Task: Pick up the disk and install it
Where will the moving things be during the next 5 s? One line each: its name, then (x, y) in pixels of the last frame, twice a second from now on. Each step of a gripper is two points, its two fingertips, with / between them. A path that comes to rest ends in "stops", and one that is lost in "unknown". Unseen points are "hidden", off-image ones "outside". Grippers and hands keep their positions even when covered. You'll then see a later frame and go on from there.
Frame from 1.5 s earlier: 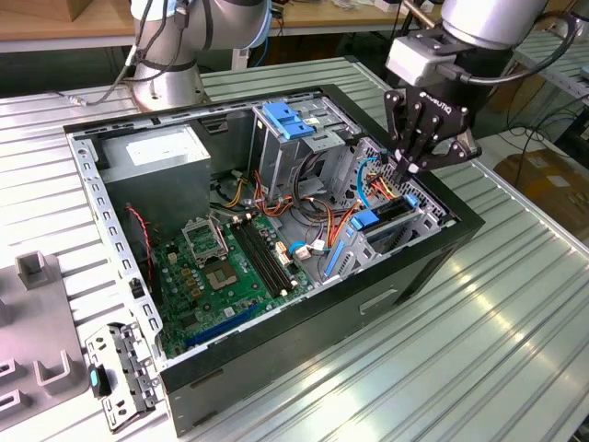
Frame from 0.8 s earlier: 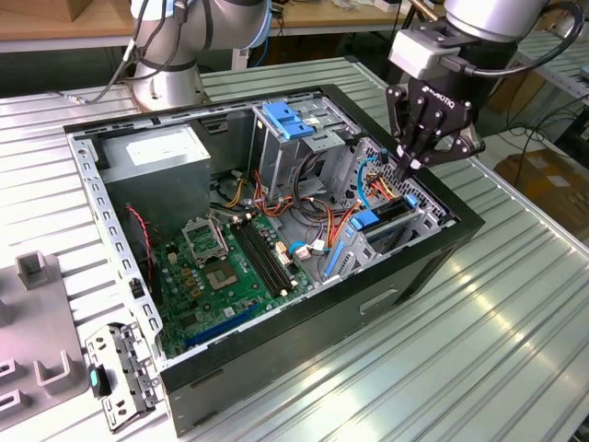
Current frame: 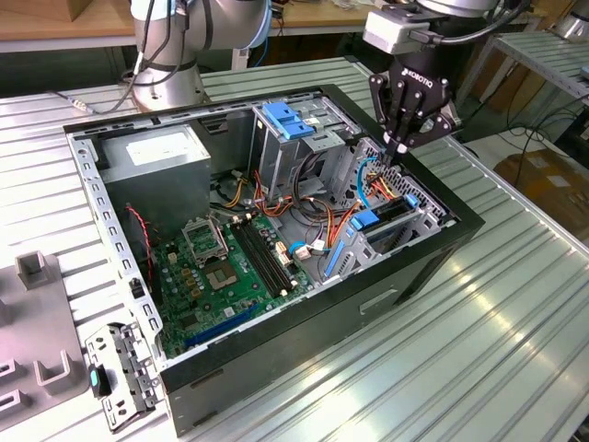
gripper: (393, 163)/(393, 163) (389, 158)/(390, 158) (389, 158)/(389, 158) (389, 158)/(389, 158) (389, 158)/(389, 158) (387, 157)/(391, 159) (386, 153)/(393, 159) (384, 150)/(392, 156) (381, 150)/(389, 156) (380, 154)/(387, 160) (380, 155)/(388, 161)

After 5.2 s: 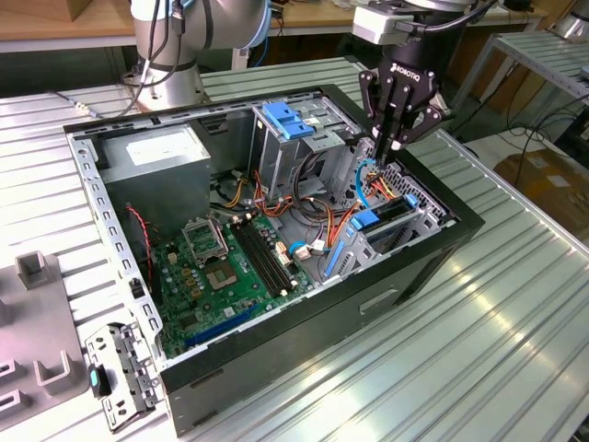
gripper: (381, 155)/(388, 161) (381, 155)/(388, 161) (381, 155)/(389, 161) (384, 154)/(392, 159) (384, 154)/(392, 159) (384, 153)/(392, 158) (385, 151)/(393, 156) (386, 149)/(394, 154) (384, 147)/(392, 152) (378, 141)/(385, 146) (382, 144)/(390, 149)

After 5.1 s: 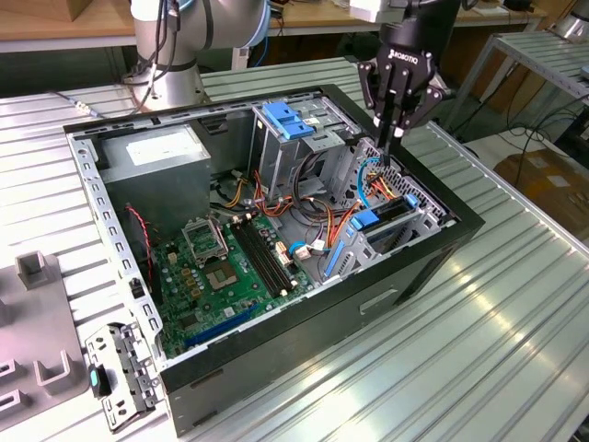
gripper: (383, 145)/(390, 149) (380, 145)/(395, 153) (376, 153)/(391, 162) (377, 159)/(385, 164) (378, 161)/(385, 164) (379, 162)/(390, 167) (385, 166)/(388, 168) (384, 167)/(388, 169) (382, 167)/(385, 169) (378, 169)/(381, 171) (373, 173)/(376, 175)

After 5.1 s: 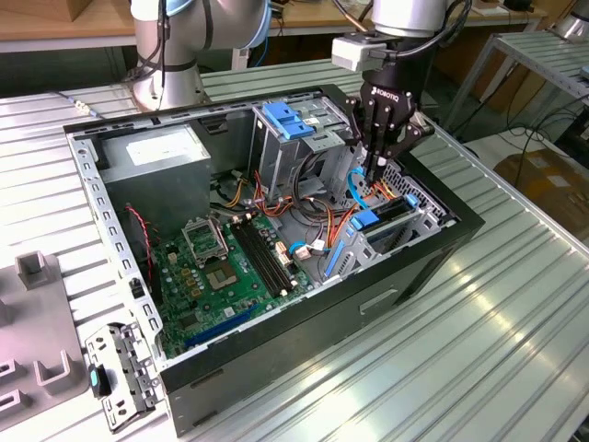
blue SATA cable: (352, 185) (354, 187) (355, 188) (356, 188) (358, 189) (360, 190) stops
gripper: (372, 174)/(376, 176) (375, 181)/(379, 183) (379, 185)/(382, 187) (379, 183)/(383, 185) (381, 184)/(384, 187) (384, 188)/(388, 190) (388, 192)/(391, 195) stops

